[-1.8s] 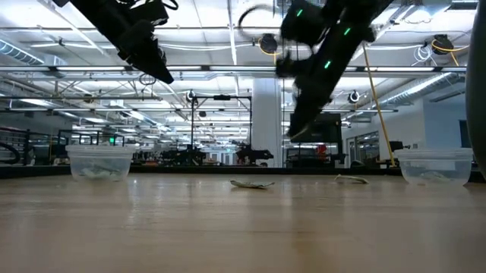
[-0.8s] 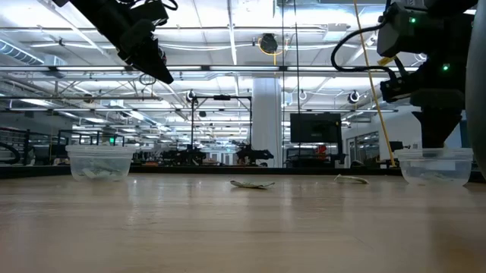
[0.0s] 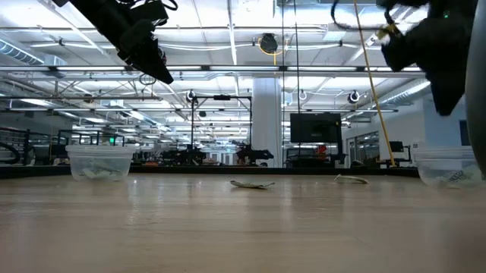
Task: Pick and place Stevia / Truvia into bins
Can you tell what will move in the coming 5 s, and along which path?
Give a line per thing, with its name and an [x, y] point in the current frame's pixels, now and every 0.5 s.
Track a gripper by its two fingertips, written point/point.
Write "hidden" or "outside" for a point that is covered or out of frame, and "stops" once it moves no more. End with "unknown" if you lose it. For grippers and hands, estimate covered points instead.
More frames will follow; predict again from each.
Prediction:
robot's right gripper: [447, 106]/[449, 109] outside outside outside outside outside outside outside outside [467, 109]/[468, 110] [424, 84]/[424, 84]

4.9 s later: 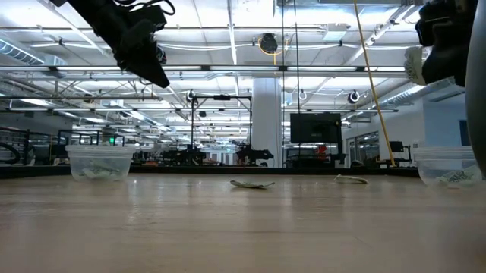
white and green sweetener packet: [416, 66] [428, 106] [434, 133] [448, 163] [445, 171] stops
robot's left gripper: [166, 86]/[168, 85] [168, 84]/[170, 83] [168, 84]/[170, 83] [168, 84]/[170, 83] [168, 84]/[170, 83] [168, 84]/[170, 83] [169, 85]/[171, 83] [201, 119]/[202, 116] [230, 162]/[225, 164] [236, 179]/[231, 184] [237, 187]/[237, 188]
robot's right gripper: [420, 77]/[420, 77] [435, 111]/[435, 111] [451, 143]/[451, 143] [451, 155]/[451, 154] [423, 129]/[423, 130] [347, 100]/[347, 102] [332, 129]/[331, 130] [325, 128]/[325, 128] [324, 127]/[324, 127] [321, 125]/[321, 125] [315, 120]/[315, 120]

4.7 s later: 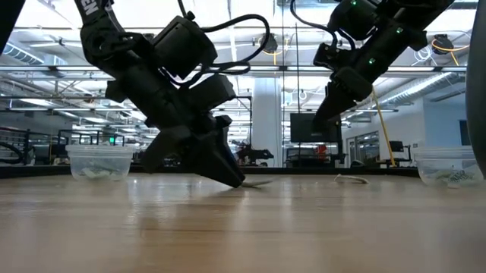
white and green sweetener packet: [254, 183] [254, 183] [253, 183] [256, 182] [260, 181] [262, 180] [262, 180] [266, 178] [273, 176] [270, 178] [264, 180]
robot's left gripper: [241, 182]/[237, 187] [238, 185]/[238, 186] [229, 138]/[229, 138] [238, 165]/[233, 174] [245, 178]/[243, 183] [245, 178]/[244, 181] [247, 176]/[245, 179] [252, 170]/[251, 173] [261, 183]/[260, 185] [254, 178]/[254, 178] [244, 156]/[244, 157]
robot's right gripper: [316, 121]/[316, 121] [315, 120]/[315, 120] [313, 119]/[314, 119] [312, 118]/[312, 118] [312, 118]/[312, 118] [312, 118]/[312, 118] [312, 118]/[312, 118] [312, 118]/[312, 118] [312, 118]/[312, 118] [312, 116]/[312, 118] [292, 139]/[292, 143]

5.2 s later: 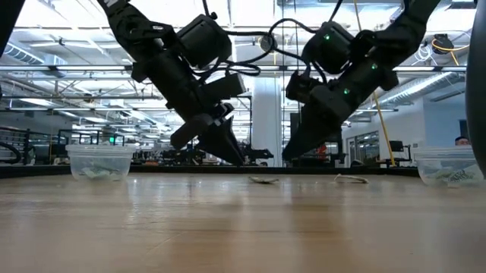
white and green sweetener packet: [264, 180] [264, 180] [255, 179] [255, 179] [247, 173] [209, 144] [116, 142] [99, 155] [104, 161] stops
robot's left gripper: [243, 159]/[241, 163] [255, 171]/[253, 178] [258, 172]/[256, 178] [254, 177]/[251, 182] [242, 198]/[242, 198] [210, 143]/[210, 143] [116, 135]/[116, 135] [105, 151]/[105, 151] [112, 150]/[109, 152] [140, 123]/[137, 125] [158, 114]/[156, 115]
robot's right gripper: [286, 152]/[287, 156] [283, 174]/[283, 176] [274, 172]/[275, 173] [273, 169]/[274, 173] [269, 164]/[270, 167] [270, 153]/[270, 157] [275, 158]/[275, 162] [275, 158]/[274, 162] [279, 159]/[278, 162] [326, 155]/[326, 154] [339, 174]/[339, 169]

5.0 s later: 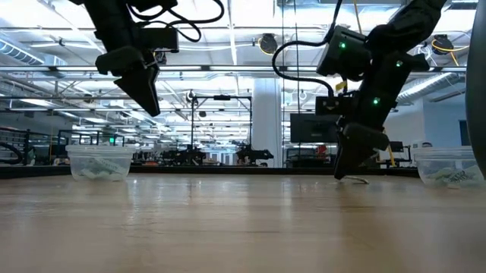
white and green sweetener packet: [352, 179] [356, 180] [356, 161] [411, 127] [449, 150] [458, 165] stops
robot's left gripper: [158, 114]/[156, 115] [158, 114]/[156, 115] [158, 114]/[156, 115] [158, 114]/[156, 115] [158, 114]/[157, 115] [172, 108]/[171, 108] [145, 77]/[147, 75] [97, 20]/[97, 13] [105, 37]/[102, 28] [102, 18]/[97, 8] [120, 45]/[116, 36]
robot's right gripper: [339, 174]/[339, 169] [355, 178]/[354, 173] [355, 173]/[355, 173] [400, 121]/[400, 121] [445, 137]/[445, 137] [460, 146]/[458, 145] [442, 111]/[442, 112] [396, 52]/[395, 59] [418, 10]/[407, 22] [420, 7]/[408, 18] [407, 37]/[396, 48]

